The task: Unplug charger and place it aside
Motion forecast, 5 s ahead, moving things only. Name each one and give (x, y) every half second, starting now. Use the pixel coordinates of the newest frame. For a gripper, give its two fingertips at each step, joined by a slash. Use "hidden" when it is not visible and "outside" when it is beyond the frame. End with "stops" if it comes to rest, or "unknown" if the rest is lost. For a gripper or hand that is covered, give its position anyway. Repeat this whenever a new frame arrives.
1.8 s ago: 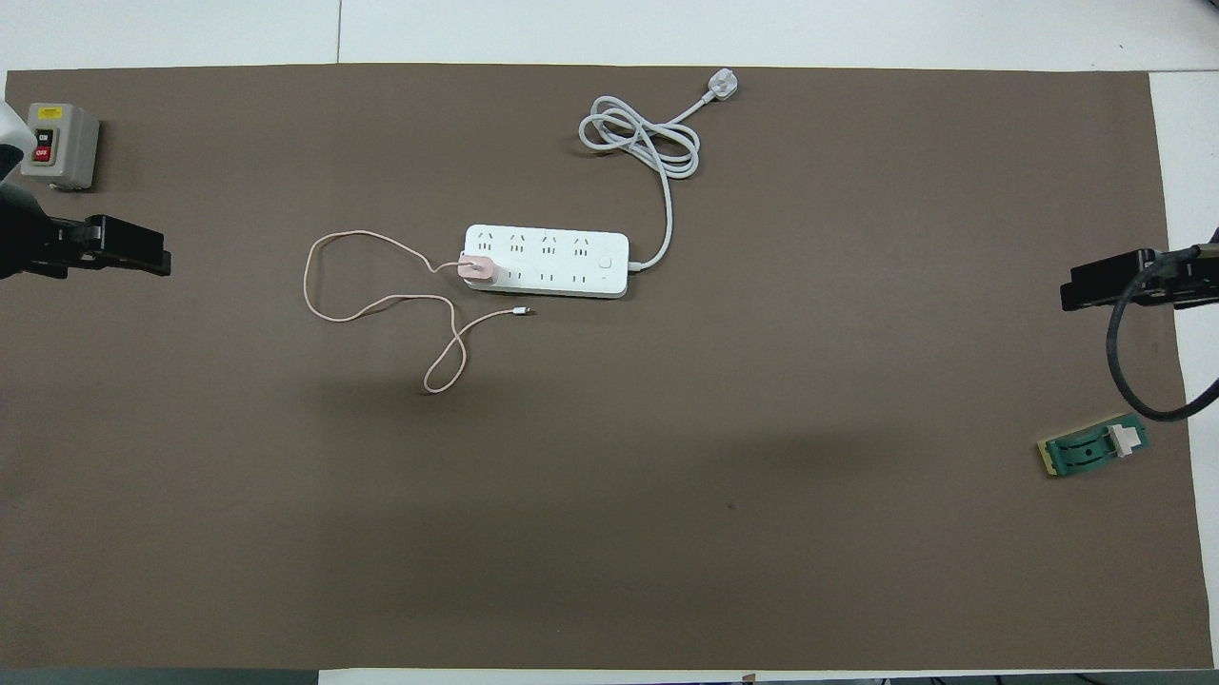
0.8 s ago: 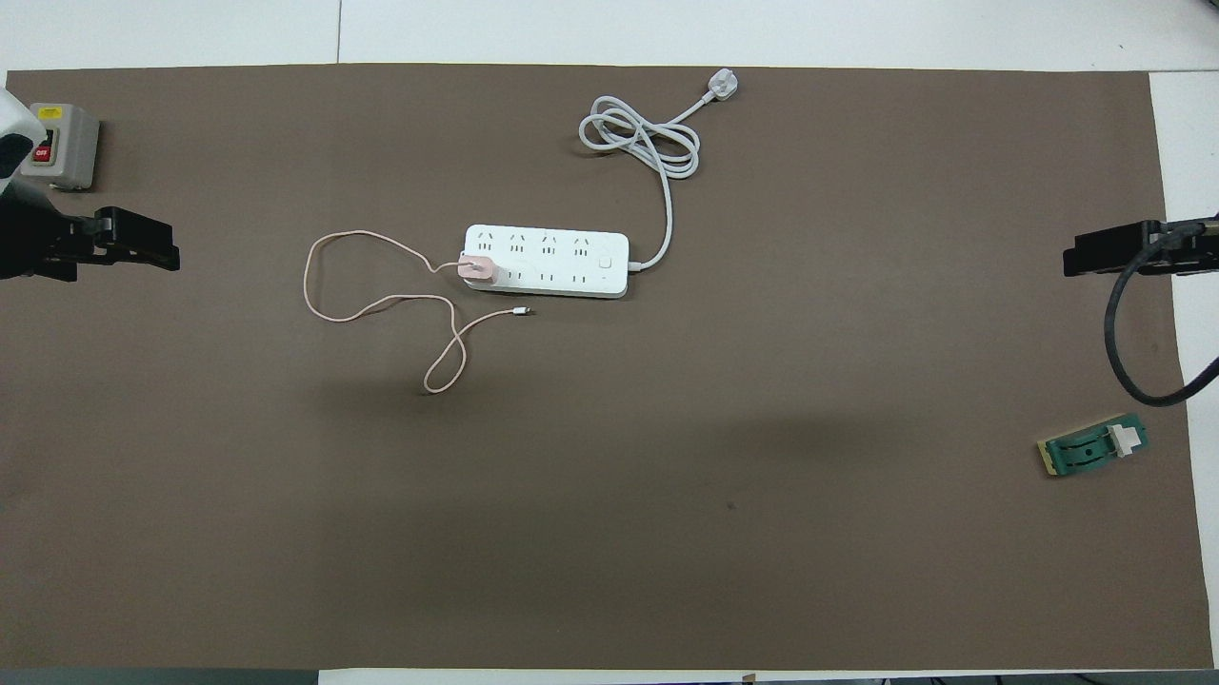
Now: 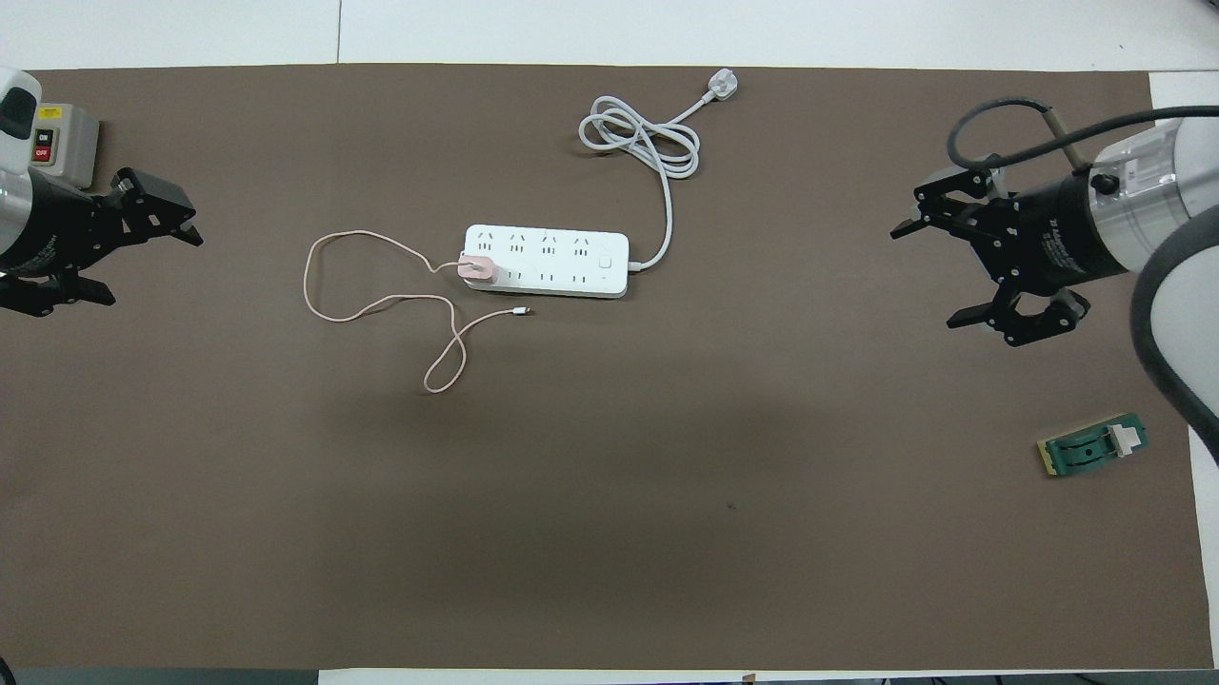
robot's left gripper: (188, 236)/(107, 292) (205, 225)/(151, 305) (300, 216)/(280, 298) (410, 194)/(398, 269) (453, 212)/(443, 278) (448, 203)/(439, 270) (469, 213)/(461, 279) (480, 220)/(472, 286) stops
robot's right gripper: (949, 315)/(897, 234) (810, 314)/(783, 229) (710, 291)/(702, 214) (657, 284)/(650, 213) (610, 295)/(602, 227) (603, 301)/(598, 236) (605, 300)/(598, 235) (610, 293)/(603, 228) (605, 293)/(597, 228) stops

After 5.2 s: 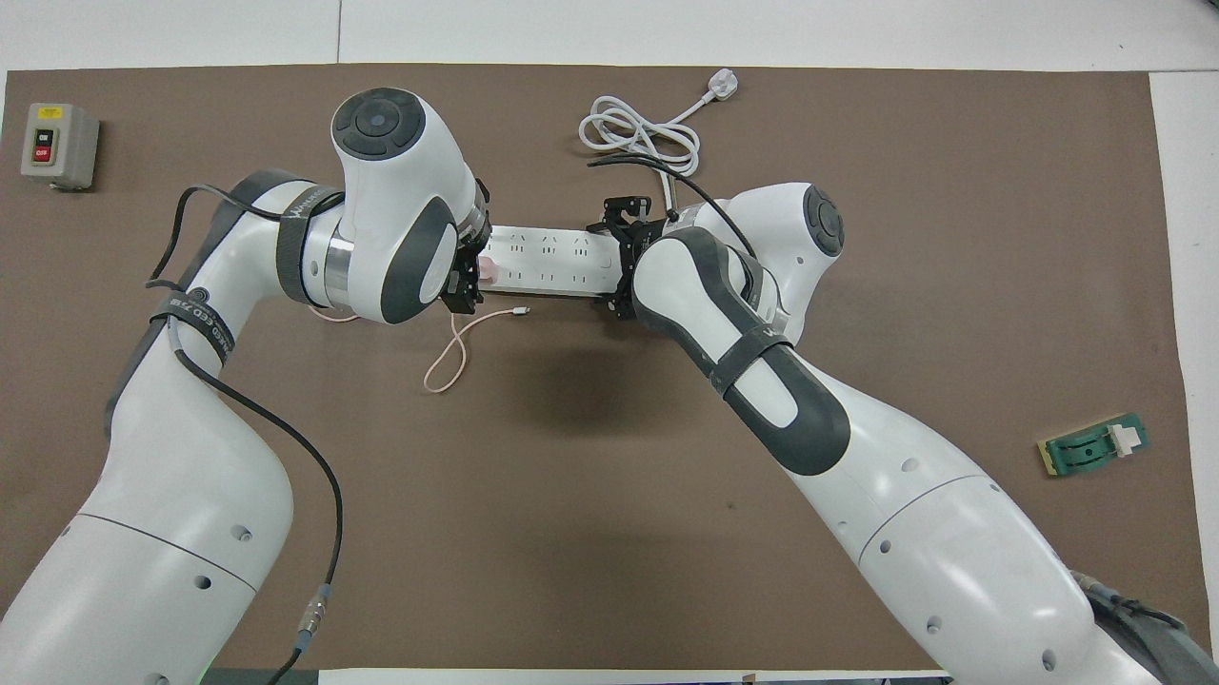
pink charger with cable: (478, 268) (478, 268) (478, 268) (478, 268) (478, 268) (478, 268) (474, 263) (452, 254) (407, 240) (302, 229) (229, 239)
robot's left gripper: (483, 230)/(475, 294) (482, 234)/(474, 298) (483, 247)/(478, 291) (483, 258)/(480, 280) (483, 258)/(480, 280) (483, 258)/(479, 280) (480, 255)/(476, 277) (446, 243)/(441, 266) (422, 232)/(412, 254) (316, 224)/(296, 244) (267, 238)/(243, 254)
robot's right gripper: (599, 295)/(592, 231) (599, 294)/(592, 232) (598, 294)/(592, 231) (598, 294)/(592, 231) (598, 294)/(592, 231) (598, 294)/(592, 231) (598, 294)/(592, 231) (598, 294)/(592, 231) (599, 295)/(592, 231) (598, 294)/(591, 230) (628, 266)/(615, 199)

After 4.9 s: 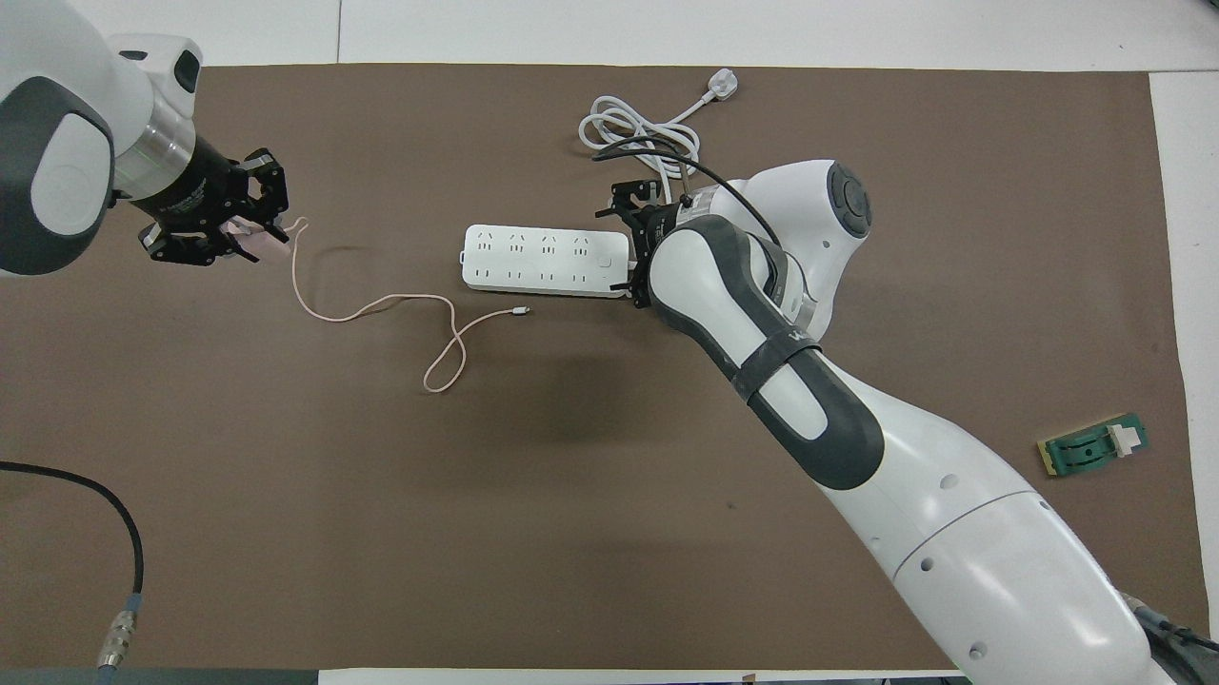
pink charger with cable: (246, 234) (131, 265) (80, 281) (76, 290) (142, 288) (189, 289) (205, 341) (211, 359) (218, 363) stops
robot's left gripper: (276, 235)/(252, 252) (145, 260)/(122, 274) (44, 307)/(26, 314) (76, 292)/(63, 301) (154, 281)/(144, 290) (198, 290)/(192, 295) (217, 340)/(214, 341) (218, 361)/(216, 361) (217, 364)/(213, 364) (185, 361)/(169, 356) (33, 282)/outside
robot's right gripper: (617, 280)/(604, 213) (699, 222)/(681, 151) (820, 209)/(779, 139) (1016, 225)/(947, 177) (1077, 260)/(987, 223) (1135, 273)/(1034, 250) (1113, 278)/(1013, 260) (1188, 280)/(1088, 267) (1195, 273)/(1094, 266) (1200, 273)/(1100, 266) (1206, 276)/(1105, 269)

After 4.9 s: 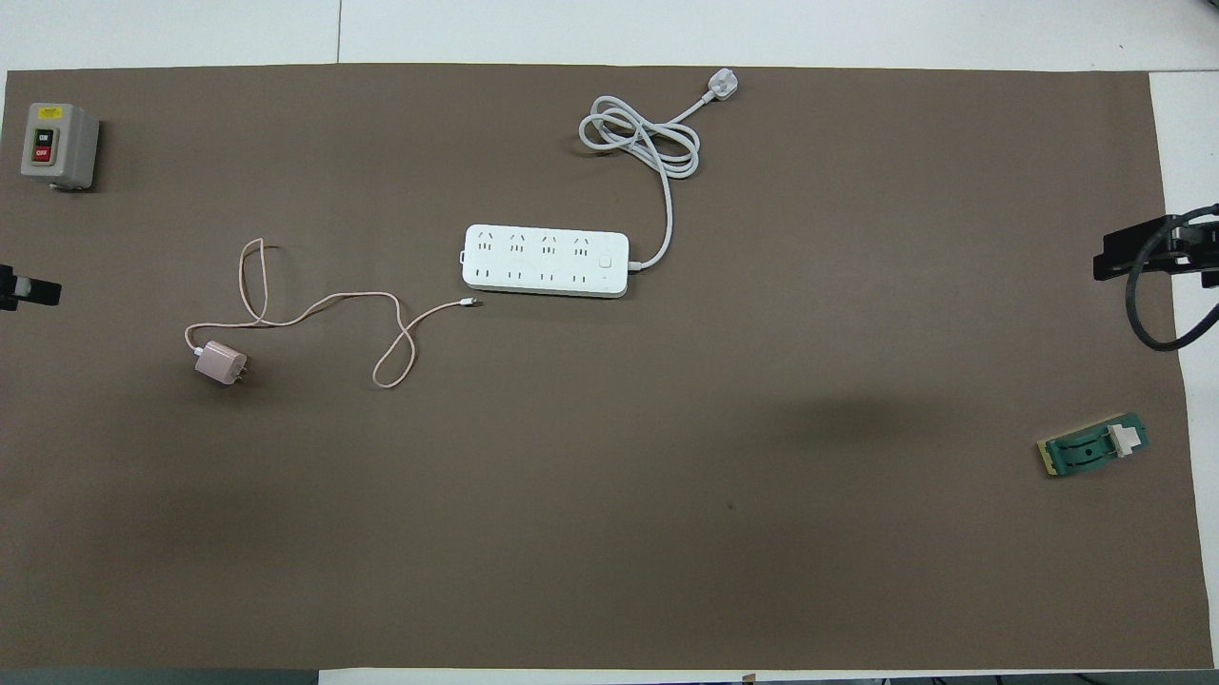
robot's left gripper: (48, 294)/(8, 300) outside (73, 306)/outside (190, 301)/(95, 302) (191, 288)/(94, 288) (170, 284)/(75, 289) (163, 279)/(72, 290) (167, 277)/(76, 287) stops

